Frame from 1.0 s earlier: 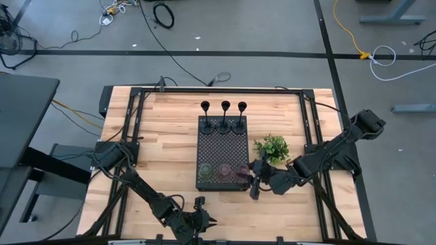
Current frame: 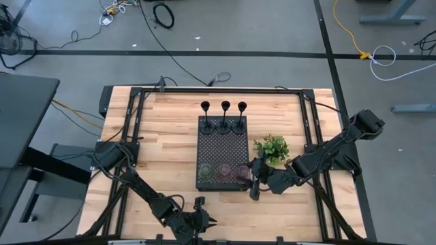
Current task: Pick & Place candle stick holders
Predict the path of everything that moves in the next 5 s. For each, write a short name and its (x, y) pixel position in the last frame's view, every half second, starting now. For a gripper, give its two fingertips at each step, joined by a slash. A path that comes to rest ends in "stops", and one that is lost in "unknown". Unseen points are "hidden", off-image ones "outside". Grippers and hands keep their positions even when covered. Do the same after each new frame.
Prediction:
robot's left gripper: (217, 222)/(217, 224) (217, 222)/(217, 224) (217, 222)/(217, 225) (215, 224)/(215, 226) (188, 173)/(189, 176) (166, 132)/(168, 134) (165, 138)/(166, 140) (167, 147)/(167, 150) (168, 154)/(168, 156) (168, 156)/(168, 158) (172, 151)/(171, 154)
robot's right gripper: (236, 177)/(239, 166) (235, 179)/(238, 164) (237, 175)/(241, 160) (250, 163)/(253, 148) (274, 146)/(278, 133) (282, 133)/(287, 121) (280, 135)/(284, 121) (272, 146)/(273, 133) stops

